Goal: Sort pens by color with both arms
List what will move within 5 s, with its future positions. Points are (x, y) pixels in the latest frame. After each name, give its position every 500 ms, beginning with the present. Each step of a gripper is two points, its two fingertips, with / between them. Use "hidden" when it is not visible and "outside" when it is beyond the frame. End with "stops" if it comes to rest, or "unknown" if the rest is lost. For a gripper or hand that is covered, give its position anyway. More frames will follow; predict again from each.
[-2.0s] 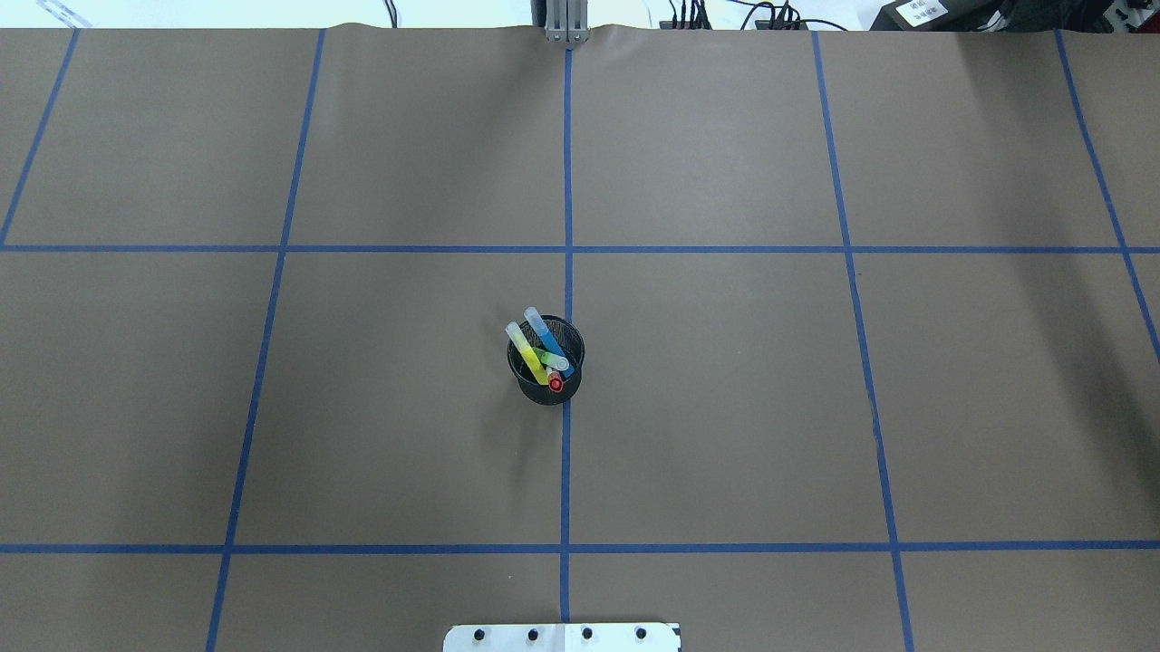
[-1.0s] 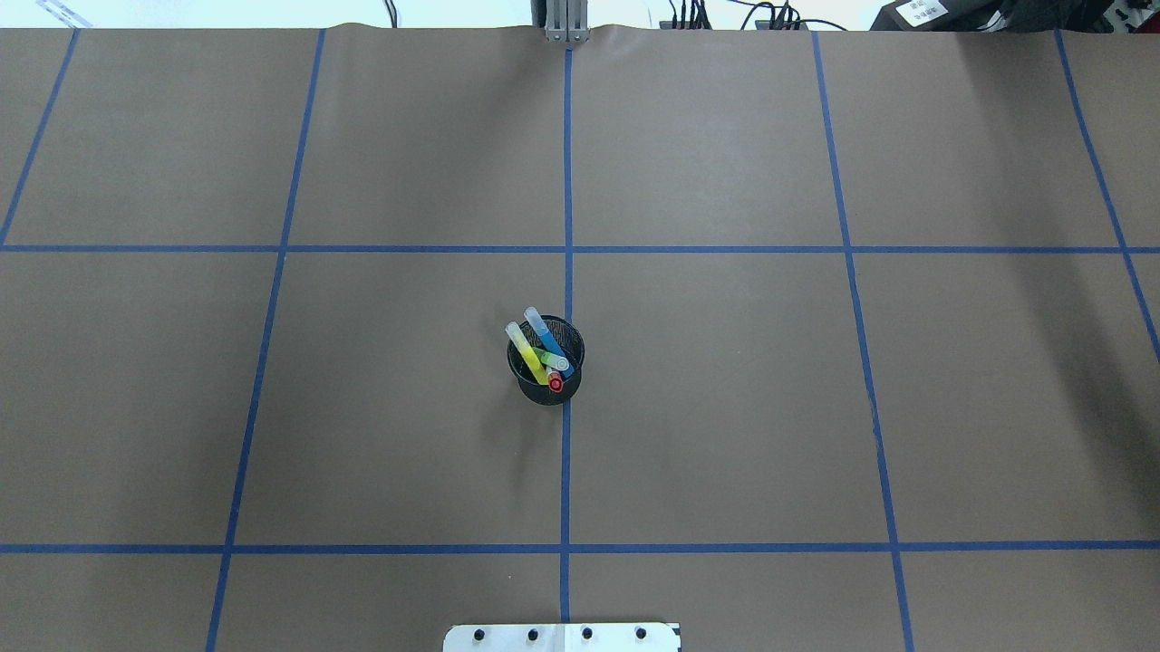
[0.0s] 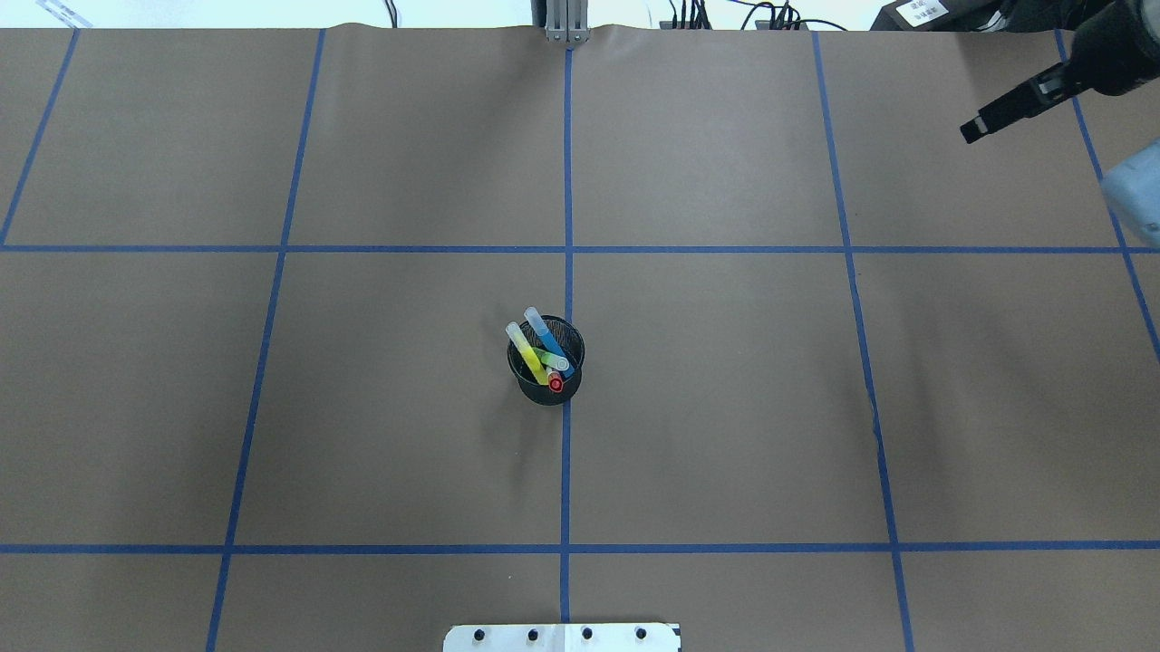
robot's right gripper: (965, 136)/(1017, 111) (806, 157)/(851, 122) (677, 210)/(723, 169) (591, 252)/(647, 218) (553, 270)/(614, 239) (538, 294)/(600, 263) (523, 313)/(582, 279) (521, 312)/(574, 276) (520, 323)/(564, 292) (517, 329)/(557, 301) (520, 328)/(557, 303)

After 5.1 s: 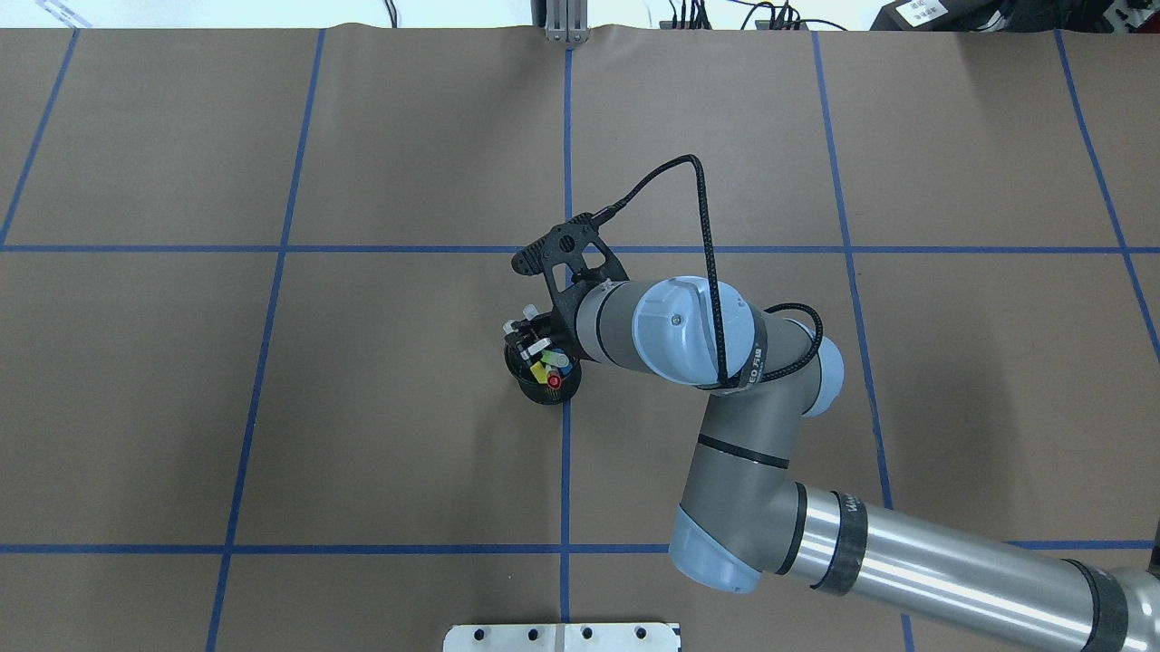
robot's right gripper: (519, 328)/(555, 303) (513, 326)/(550, 301) (514, 321)/(551, 297) (526, 313)/(564, 289) (517, 305)/(559, 285) (527, 304)/(570, 286) (529, 304)/(571, 287) (530, 310)/(572, 292) stops

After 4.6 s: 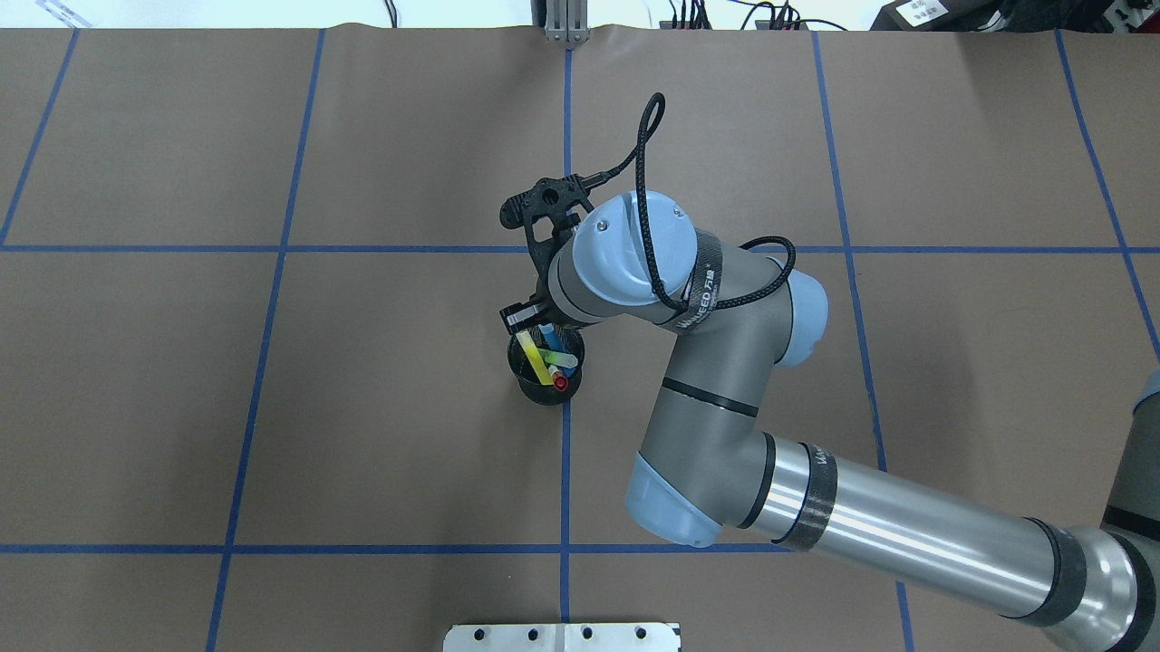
robot's right gripper: (529, 317)/(567, 300) (532, 316)/(569, 300) (529, 314)/(565, 298) (533, 313)/(561, 301) (540, 309)/(564, 298) (549, 301)/(567, 292) (554, 299)/(565, 294) (543, 303)/(574, 290) (541, 309)/(572, 297) stops

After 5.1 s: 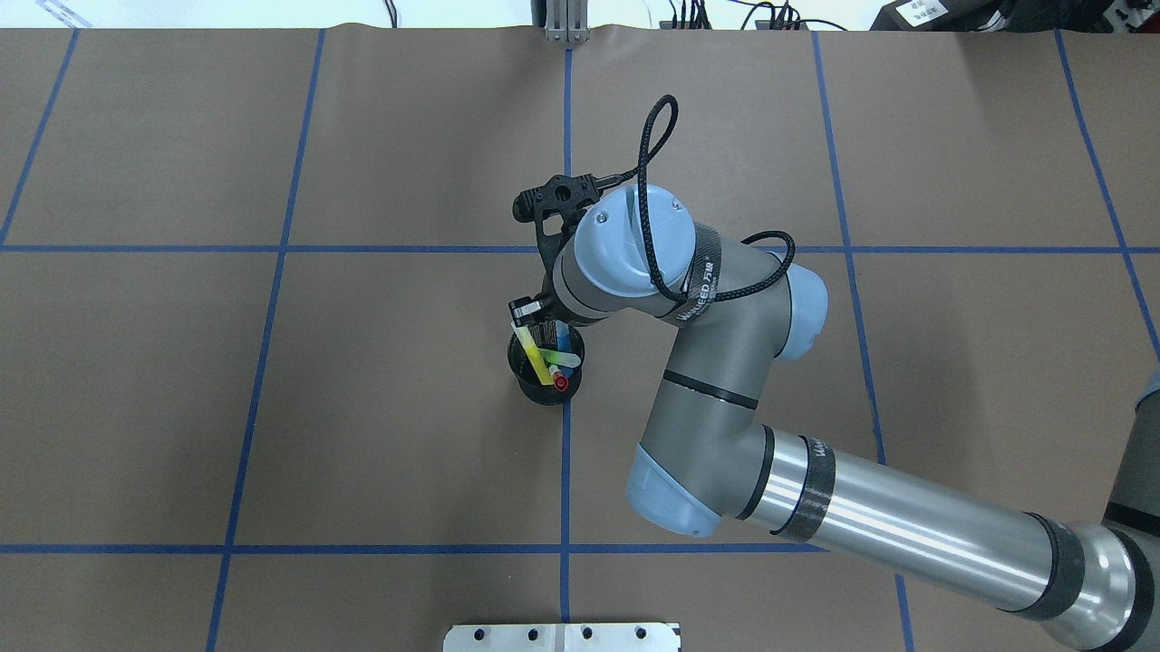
blue pen: (562, 339) (561, 339) (569, 331) (592, 287) (614, 271) (630, 277) (627, 273) (618, 248) (611, 244) (604, 258) (604, 268)
robot's left gripper: outside outside outside outside outside outside outside outside/(44, 194) (21, 207)/(94, 204) stops
robot's right gripper: (549, 311)/(562, 307) (545, 311)/(558, 307) (555, 287)/(568, 284) (581, 237)/(594, 234) (601, 211)/(615, 209) (623, 238)/(636, 236) (613, 228)/(626, 225) (602, 199)/(615, 197) (602, 197)/(615, 196) (595, 216)/(607, 215) (584, 220)/(616, 217)

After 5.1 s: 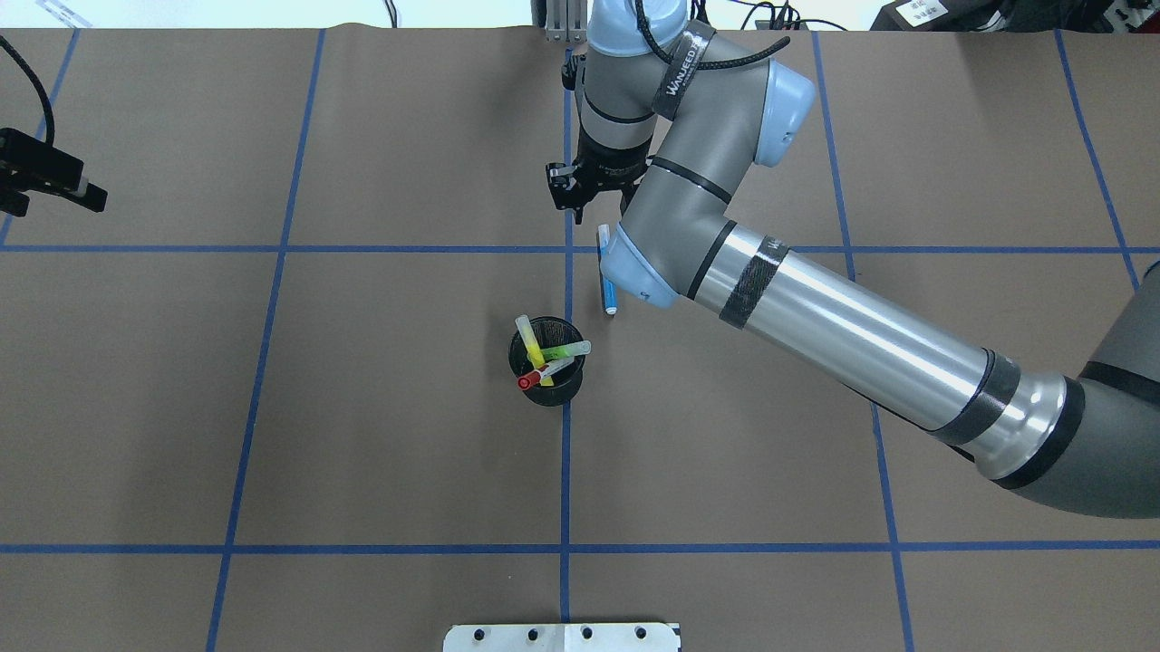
robot's left gripper: (29, 208)/(102, 204) (137, 210)/(211, 199) (270, 264)/(345, 250) (369, 314)/(445, 303) (456, 324)/(531, 317) (478, 369)/(553, 367) (495, 388)/(556, 388) (509, 391)/(550, 391) (516, 393)/(545, 393) stops
robot's right gripper: (580, 217)/(621, 213) (589, 162)/(656, 158) (697, 112)/(764, 108) (811, 82)/(876, 81) (851, 77)/(917, 77) stops

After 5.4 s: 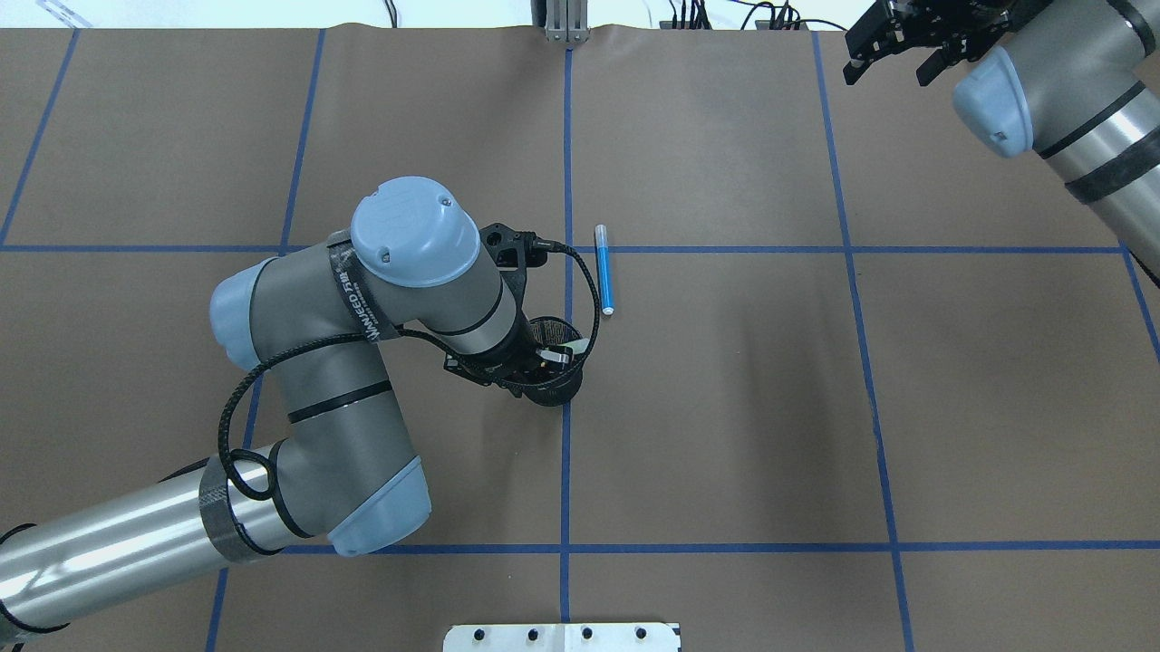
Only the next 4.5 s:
robot's left gripper: (521, 391)/(542, 392) (525, 391)/(539, 392) (533, 388)/(548, 390) (527, 365)/(543, 366) (508, 313)/(525, 313) (532, 266)/(549, 264) (542, 195)/(557, 191) (534, 159)/(547, 156) (540, 188)/(554, 186) (546, 221)/(560, 219)

